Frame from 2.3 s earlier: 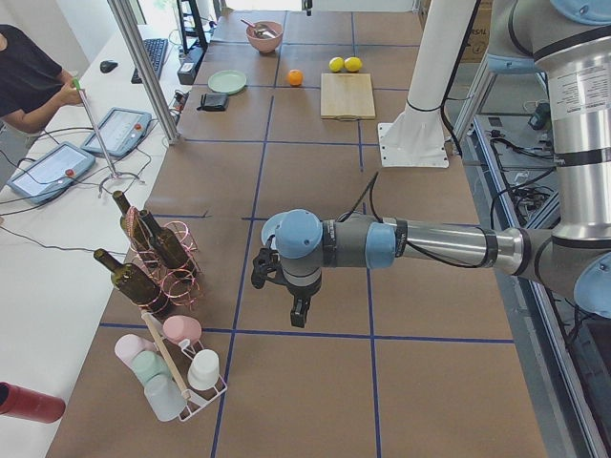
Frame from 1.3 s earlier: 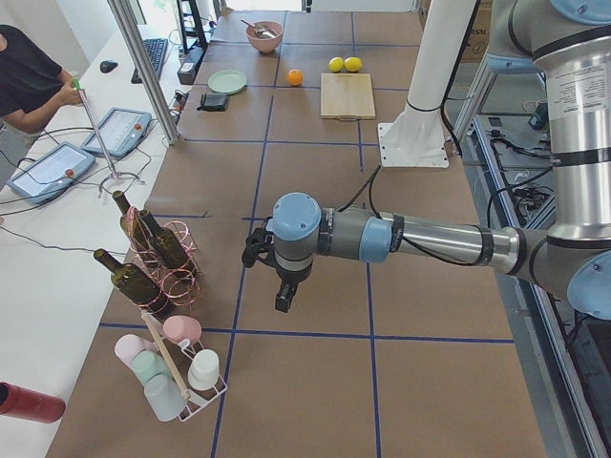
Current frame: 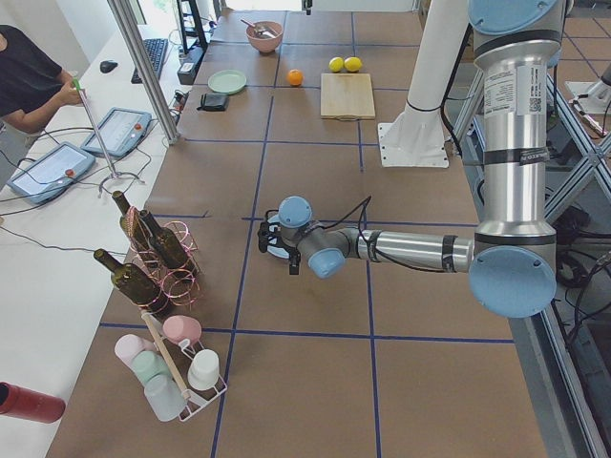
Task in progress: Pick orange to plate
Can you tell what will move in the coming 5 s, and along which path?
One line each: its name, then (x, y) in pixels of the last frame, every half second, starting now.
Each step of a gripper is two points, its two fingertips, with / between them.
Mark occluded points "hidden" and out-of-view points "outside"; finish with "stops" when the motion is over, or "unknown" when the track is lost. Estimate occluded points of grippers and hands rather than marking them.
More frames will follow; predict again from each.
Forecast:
light blue plate: (289, 235) (289, 235) (289, 235) (289, 235) (290, 232) (285, 201) (289, 163) (308, 139) stops
reacher stick with green handle: (98, 135) (98, 135) (98, 135) (98, 135) (98, 135) (98, 135) (100, 133) (104, 126) (108, 123) (112, 120) (115, 118)
robot's left gripper: (294, 269)/(296, 244) (292, 264)/(292, 244) (292, 262)/(292, 248) (293, 262)/(293, 252) (293, 261)/(293, 253) (284, 224)/(284, 224) (291, 170)/(291, 169) (311, 153)/(311, 153) (314, 156)/(314, 153) (316, 154)/(314, 142) (317, 152)/(314, 138)
robot's right gripper: (309, 15)/(306, 9) (310, 17)/(307, 11) (310, 17)/(307, 11) (310, 17)/(307, 11) (310, 17)/(307, 11) (310, 17)/(307, 11) (310, 17)/(307, 12) (309, 17)/(306, 12) (309, 17)/(307, 12) (305, 24)/(304, 20) (300, 53)/(300, 48)

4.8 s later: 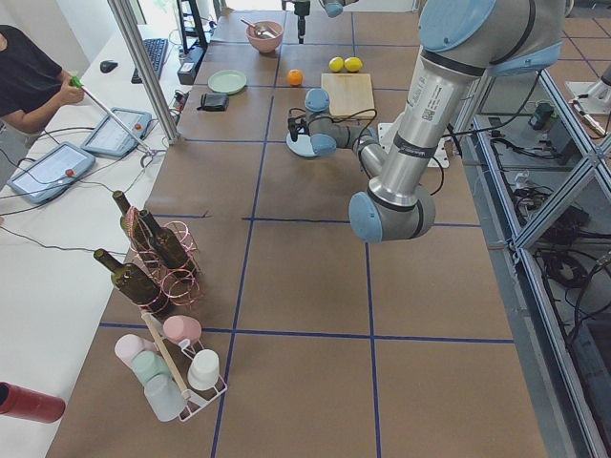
orange: (295, 77) (295, 77) (295, 77) (295, 77) (295, 77) (294, 77) (299, 91) (306, 109) (310, 128) (309, 134) (309, 135)
robot's left gripper: (316, 152)/(314, 139) (317, 151)/(314, 138) (317, 152)/(314, 138) (317, 152)/(314, 138) (317, 152)/(314, 137) (315, 145)/(313, 130) (308, 143)/(307, 126) (304, 179)/(305, 161) (308, 209)/(312, 188) stops
robot's right gripper: (301, 43)/(300, 38) (301, 67)/(300, 60) (298, 73)/(297, 65) (297, 77)/(297, 68) (297, 81)/(297, 72) (296, 84)/(295, 76) (290, 87)/(290, 80) (303, 114)/(302, 106) (310, 134)/(310, 125) (309, 141)/(310, 132) (309, 142)/(310, 131)

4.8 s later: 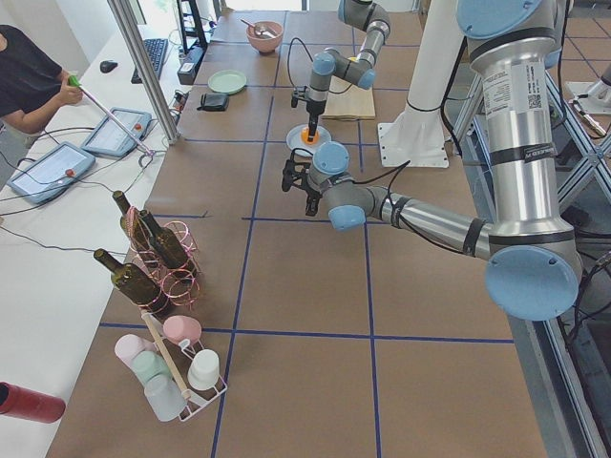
robot's left gripper: (308, 210)/(312, 188) (308, 212)/(312, 190) (308, 216)/(312, 194) (302, 250)/(311, 228) (293, 280)/(305, 257) (278, 293)/(289, 266) (285, 307)/(294, 273) (294, 317)/(301, 282) (278, 322)/(288, 288) (285, 323)/(295, 289) (287, 323)/(297, 289)
robot's right gripper: (309, 142)/(310, 132) (308, 139)/(309, 128) (303, 96)/(306, 87) (303, 52)/(301, 43) (303, 21)/(300, 13) (313, 6)/outside (314, 5)/outside (315, 6)/outside (315, 6)/outside (313, 6)/outside (312, 11)/(310, 4)

